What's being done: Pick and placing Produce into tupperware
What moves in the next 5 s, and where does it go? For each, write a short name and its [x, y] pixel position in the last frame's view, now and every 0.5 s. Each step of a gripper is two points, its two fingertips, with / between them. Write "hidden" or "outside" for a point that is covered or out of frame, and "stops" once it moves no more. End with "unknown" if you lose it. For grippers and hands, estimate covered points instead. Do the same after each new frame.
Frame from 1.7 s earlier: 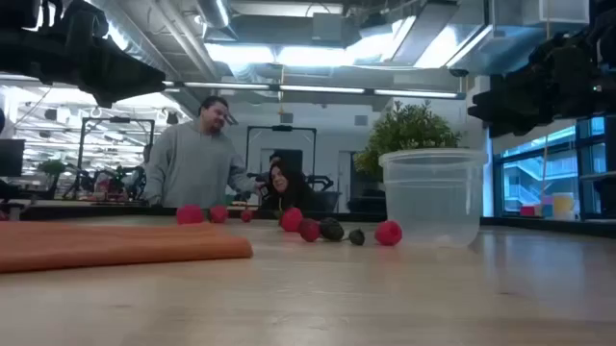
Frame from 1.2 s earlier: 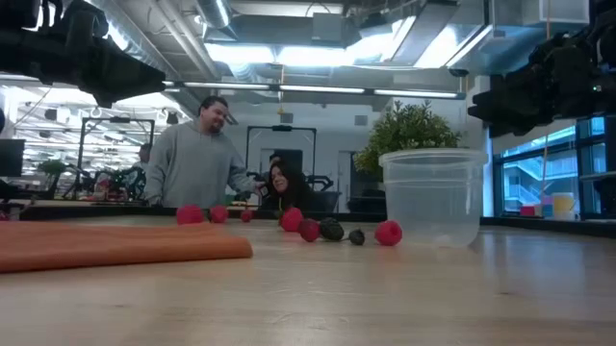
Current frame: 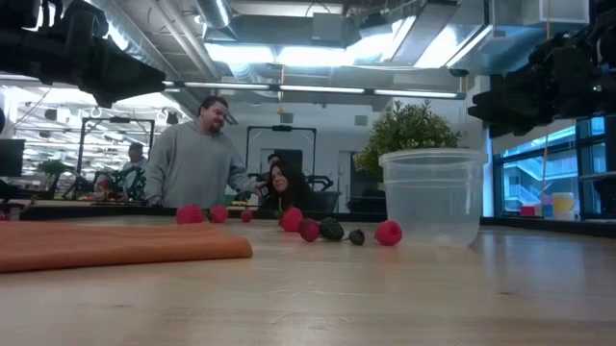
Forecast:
robot's right gripper: [472, 101]/[466, 111] [471, 96]/[466, 107] [471, 94]/[466, 108] [475, 65]/[466, 88] outside/[479, 22] outside outside/[310, 21] [283, 137]/[283, 148] [285, 196]/[289, 198] [290, 225]/[293, 223] [292, 227]/[293, 224]

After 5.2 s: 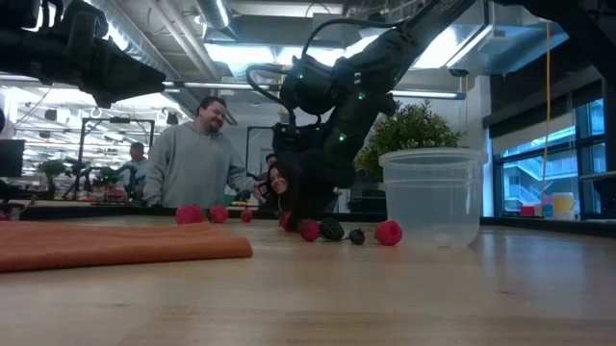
red strawberry: [292, 220] [311, 137] [349, 75] [401, 87] [427, 146] [434, 174] [431, 194] [429, 213] [427, 225] stops
robot's left gripper: [166, 89]/[167, 81] [166, 89]/[167, 82] [166, 90]/[167, 82] [166, 90]/[167, 83] [166, 91]/[167, 83] [166, 91]/[167, 83] [166, 91]/[167, 83] [169, 66]/[167, 49] [190, 59]/[185, 33] [261, 77]/[263, 62] [312, 139]/[313, 135]
robot's right gripper: [292, 229]/[293, 227] [287, 168]/[289, 170] [363, 38]/[361, 50] [403, 98]/[398, 106] [437, 167]/[428, 170] [438, 178]/[428, 181] [438, 175]/[424, 179] [436, 79]/[421, 93] [461, 21]/[449, 45] [469, 57]/[457, 75] [473, 79]/[461, 94]

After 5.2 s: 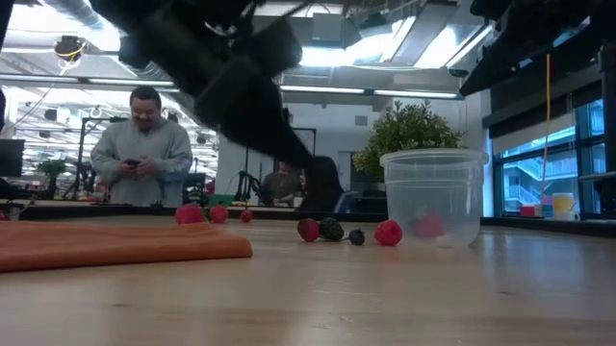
dark red cherry: [309, 230] [309, 230] [309, 230] hidden hidden [321, 230] hidden hidden hidden hidden hidden
blackberry: [331, 230] [331, 230] [333, 230] [338, 230] [341, 230] [334, 229] [306, 225] [292, 223] stops
robot's left gripper: [316, 174]/[316, 177] [309, 216]/[311, 222] [310, 227]/[313, 232] [321, 240]/[325, 247] [316, 247]/[317, 251] [320, 243]/[321, 245] [341, 79]/[344, 78] [352, 31]/[355, 32] [357, 18]/[360, 18] stops
robot's right gripper: [473, 79]/[460, 94] [473, 79]/[460, 94] [473, 79]/[460, 94] [472, 78]/[460, 94] [473, 79]/[460, 94] [472, 78]/[460, 94] outside/[434, 33] outside/[382, 26] [367, 1]/[368, 32] [365, 8]/[365, 23] [364, 11]/[364, 12]

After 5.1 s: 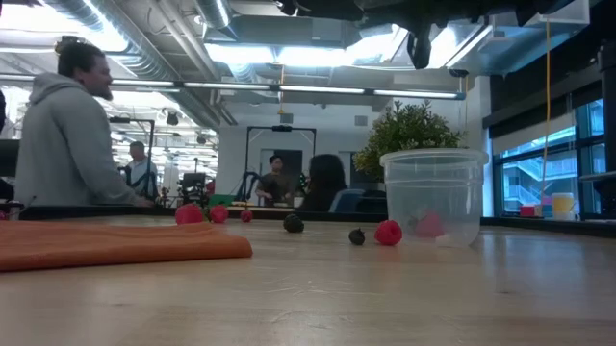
dark red cherry: hidden hidden [393, 77] [431, 123] [441, 153] [445, 179] [446, 207] [448, 229] stops
robot's left gripper: [358, 16]/[361, 16] [356, 16]/[363, 15] [347, 36]/[360, 31] [346, 38]/[359, 31] [346, 38]/[359, 31] [346, 39]/[359, 32] [347, 42]/[359, 35] [343, 55]/[357, 40] [354, 160]/[366, 149] [356, 225]/[368, 228] [353, 237]/[364, 242]
robot's right gripper: [364, 11]/[364, 12] [365, 12]/[365, 12] [409, 65]/[409, 65] [431, 105]/[431, 105] [441, 137]/[441, 137] [444, 139]/[442, 141] [441, 131]/[437, 135] [448, 61]/[433, 79] outside/[455, 12] [464, 4]/[448, 27] [460, 11]/[445, 34]

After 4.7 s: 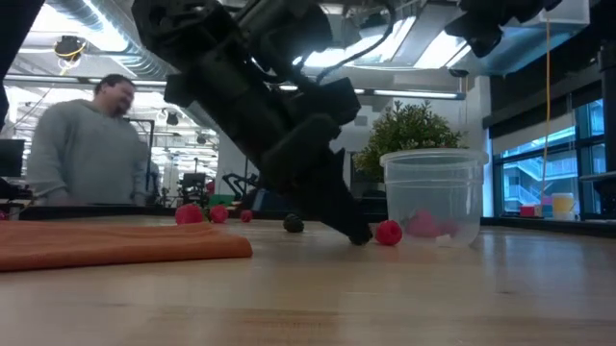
small dark blueberry: [356, 236] hidden hidden hidden hidden hidden hidden hidden hidden [422, 235] [422, 235]
robot's left gripper: [354, 235]/[365, 240] [353, 237]/[363, 241] [356, 241]/[363, 244] [355, 260]/[358, 262] [330, 214]/[332, 214] [381, 96]/[382, 93] [410, 141]/[412, 139] [409, 164]/[413, 161] [412, 156]/[419, 149] [344, 100]/[354, 89] [340, 149]/[357, 136]

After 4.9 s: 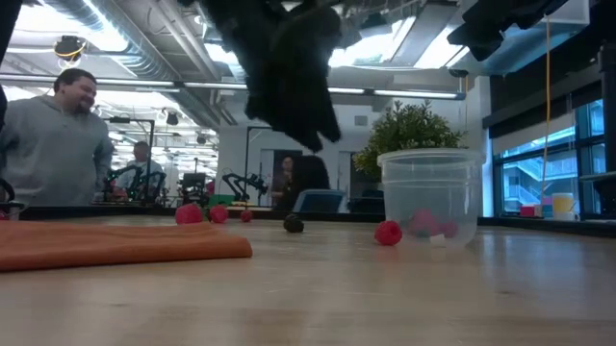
red strawberry: [423, 223] [423, 223] [423, 223] [423, 223] [423, 223] [423, 223] [427, 223] [437, 224] stops
dark red cherry: [448, 229] [448, 229] [448, 229] [448, 229] [448, 229] [448, 229] [453, 229] [465, 229] stops
red raspberry: [388, 233] [388, 233] [388, 233] [388, 233] [388, 233] [388, 233] [388, 233] [388, 233] [402, 197] [419, 154] [436, 110]
clear plastic container: [430, 197] [430, 197] [430, 197] [430, 197] [430, 197] [430, 197] [436, 197] [452, 198] stops
robot's left gripper: [323, 149]/[340, 140] [335, 162]/[351, 154] [359, 177]/[378, 170] [372, 208]/[394, 205] [377, 224]/[400, 223] [377, 224]/[400, 223] [395, 237]/[421, 238] [388, 248]/[404, 251] [383, 231]/[393, 232] [399, 107]/[408, 100] [448, 118]/[458, 111]
robot's right gripper: [465, 21]/[449, 41] [465, 21]/[449, 41] [464, 22]/[448, 41] [464, 24]/[448, 43] [464, 24]/[448, 43] [464, 23]/[447, 42] [463, 21]/[446, 41] [463, 22]/[447, 42] [466, 26]/[449, 45] [467, 27]/[450, 47] [475, 40]/[457, 57]

